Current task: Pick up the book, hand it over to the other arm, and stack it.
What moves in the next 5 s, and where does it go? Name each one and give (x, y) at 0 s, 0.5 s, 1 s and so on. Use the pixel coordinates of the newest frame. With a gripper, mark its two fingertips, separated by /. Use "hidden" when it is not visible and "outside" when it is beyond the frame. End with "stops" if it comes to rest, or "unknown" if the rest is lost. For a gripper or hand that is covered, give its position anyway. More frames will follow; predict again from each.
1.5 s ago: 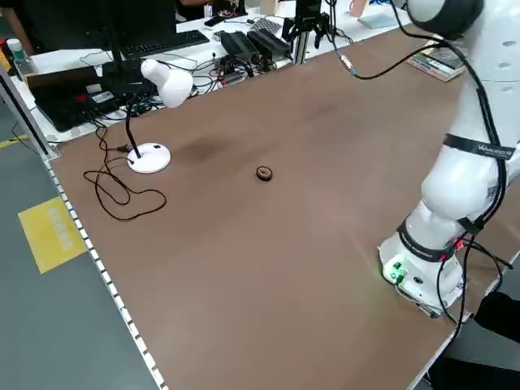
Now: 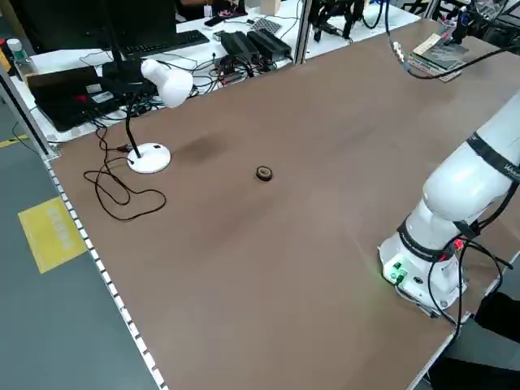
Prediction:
black two-finger robot gripper: (317, 41)/(346, 38) (312, 32)/(342, 30) (308, 24)/(337, 21) (303, 15)/(333, 12) (302, 16)/(332, 14) stops

